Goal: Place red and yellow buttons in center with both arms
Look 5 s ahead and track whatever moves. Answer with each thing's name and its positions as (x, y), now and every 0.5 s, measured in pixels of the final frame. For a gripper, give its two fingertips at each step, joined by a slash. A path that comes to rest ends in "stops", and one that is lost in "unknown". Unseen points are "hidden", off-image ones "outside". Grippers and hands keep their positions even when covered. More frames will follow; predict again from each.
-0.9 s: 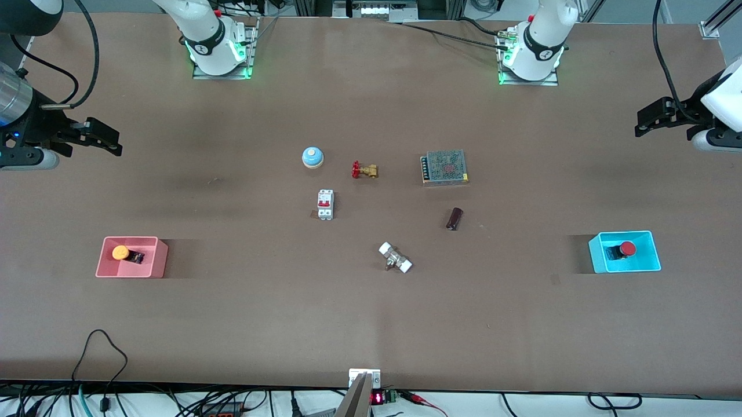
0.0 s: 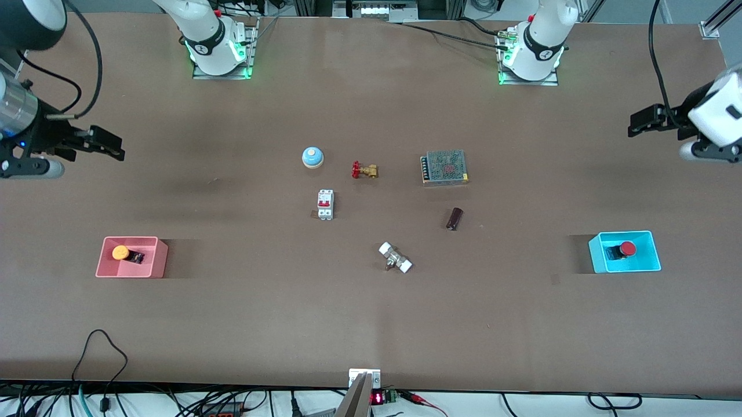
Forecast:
yellow push button: (128, 255) (128, 255) (128, 255) (128, 255) (128, 255) (128, 255) (128, 255) (128, 255) (126, 252) (116, 240) (170, 224)
red push button: (624, 250) (624, 250) (624, 250) (624, 250) (624, 250) (624, 250) (624, 250) (630, 239) (598, 218) (514, 220) (484, 218)
robot's left gripper: (631, 133)/(676, 136) (649, 177)/(688, 174) (633, 223)/(668, 222) (622, 241)/(655, 241) (613, 251)/(645, 251) (608, 251)/(634, 250) (614, 252)/(626, 252) (628, 240)/(641, 240) (587, 217)/(601, 218) (511, 223)/(524, 223) (485, 223)/(497, 223)
robot's right gripper: (75, 157)/(120, 156) (75, 197)/(115, 200) (85, 236)/(122, 238) (89, 255)/(124, 255) (105, 257)/(139, 257) (107, 257)/(140, 256) (106, 256)/(138, 254) (116, 256)/(137, 255) (121, 256)/(134, 255) (104, 246)/(118, 244) (152, 224)/(167, 222)

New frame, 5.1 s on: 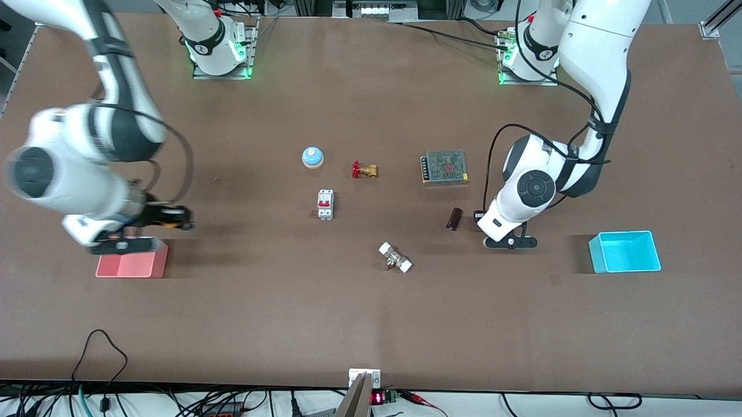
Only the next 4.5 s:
yellow push button: (181, 221) (230, 225) (237, 226) (241, 226) stops
robot's left gripper: (485, 222)/(496, 222) (480, 222)/(506, 221) (501, 212)/(536, 209) (545, 209)/(585, 208) (596, 191)/(642, 193) (621, 157)/(669, 161) (616, 149)/(663, 153) stops
robot's right gripper: (170, 224)/(184, 223) (219, 228)/(232, 228) (229, 230)/(241, 229) (233, 230)/(245, 229) (236, 229)/(248, 229) (233, 229)/(254, 227) (215, 238)/(246, 237) (145, 217)/(183, 219) (83, 167)/(126, 173) (81, 158)/(124, 165)

